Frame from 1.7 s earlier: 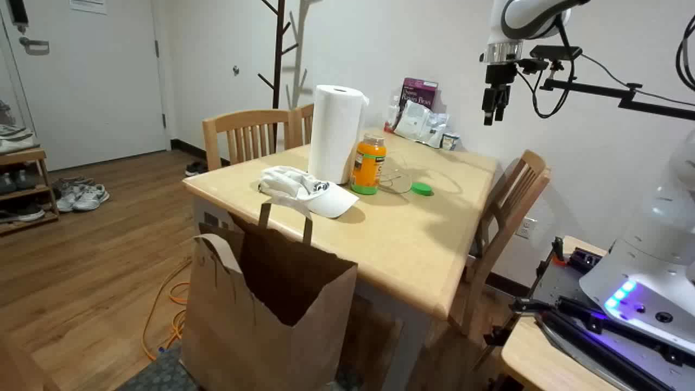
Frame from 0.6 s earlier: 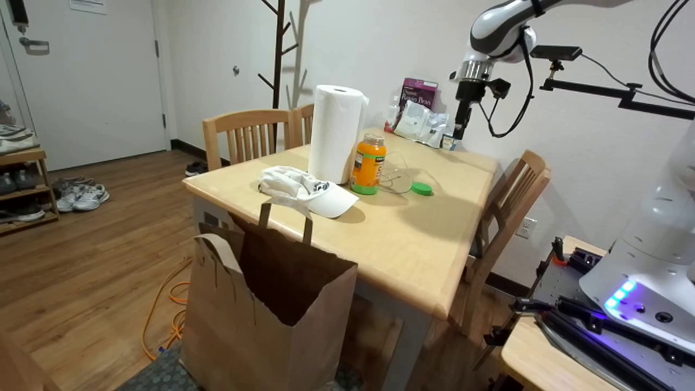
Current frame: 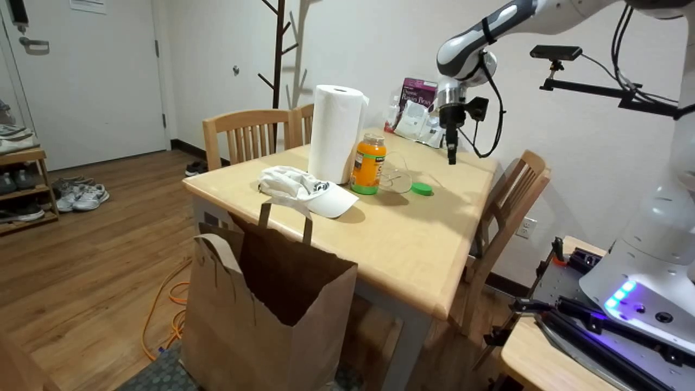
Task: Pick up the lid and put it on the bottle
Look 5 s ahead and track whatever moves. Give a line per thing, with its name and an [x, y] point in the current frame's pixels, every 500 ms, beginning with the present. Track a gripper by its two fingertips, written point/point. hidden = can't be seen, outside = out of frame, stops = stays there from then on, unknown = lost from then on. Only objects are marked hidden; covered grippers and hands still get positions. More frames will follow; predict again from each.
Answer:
green lid: [421, 189] [421, 189] [421, 189] [423, 192] [424, 193] [425, 194] [427, 194] [424, 188] [421, 179] [412, 135] [418, 118]
gripper: [453, 164]/[452, 158] [440, 182]/[440, 183] [415, 176]/[416, 184] [417, 181]/[416, 188] [418, 178]/[416, 184] [423, 188]/[422, 194] [426, 190]/[426, 200] [427, 190]/[427, 199] [423, 181]/[423, 189] [406, 132]/[407, 141] [417, 113]/[422, 120]

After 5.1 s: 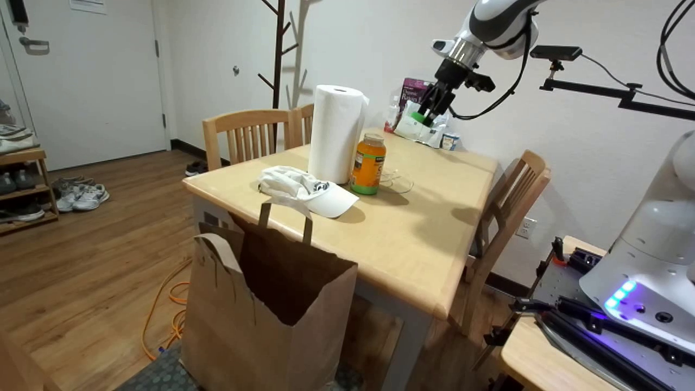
green lid: [421, 118] [420, 139] [409, 135] [396, 132] [386, 134] [385, 134] [390, 132] [395, 131] [391, 131] [386, 131] [377, 129]
gripper: [418, 120]/[425, 126] [415, 141]/[429, 147] [409, 135]/[421, 143] [390, 131]/[401, 143] [381, 129]/[393, 142] [379, 131]/[393, 144] [383, 130]/[401, 139] [388, 132]/[408, 139] [381, 131]/[401, 139] [377, 130]/[398, 137] [367, 127]/[388, 135]

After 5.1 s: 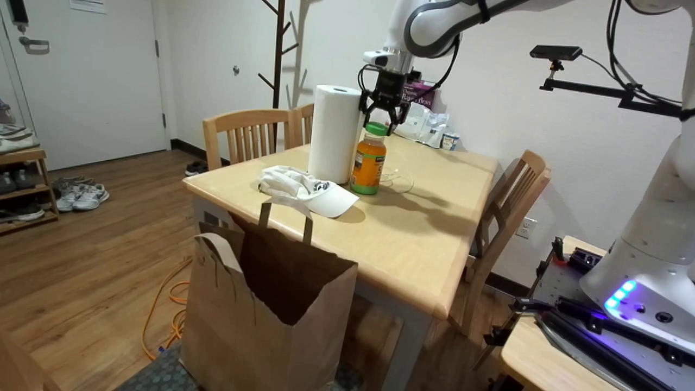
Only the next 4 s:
green lid: [376, 129] [376, 132] [377, 135] [371, 135] [365, 134] stops
orange bottle: [368, 166] [368, 166] [368, 166] [364, 165] [359, 163] stops
white paper towel roll: [335, 135] [333, 135] [332, 135] [328, 133] [323, 132] stops
gripper: [367, 128]/[387, 135] [366, 133]/[387, 140] [366, 133]/[390, 139] [366, 134]/[392, 141] [354, 126]/[377, 138] [352, 127]/[374, 141] [351, 127]/[373, 141] [348, 121]/[371, 135] [350, 115]/[373, 129]

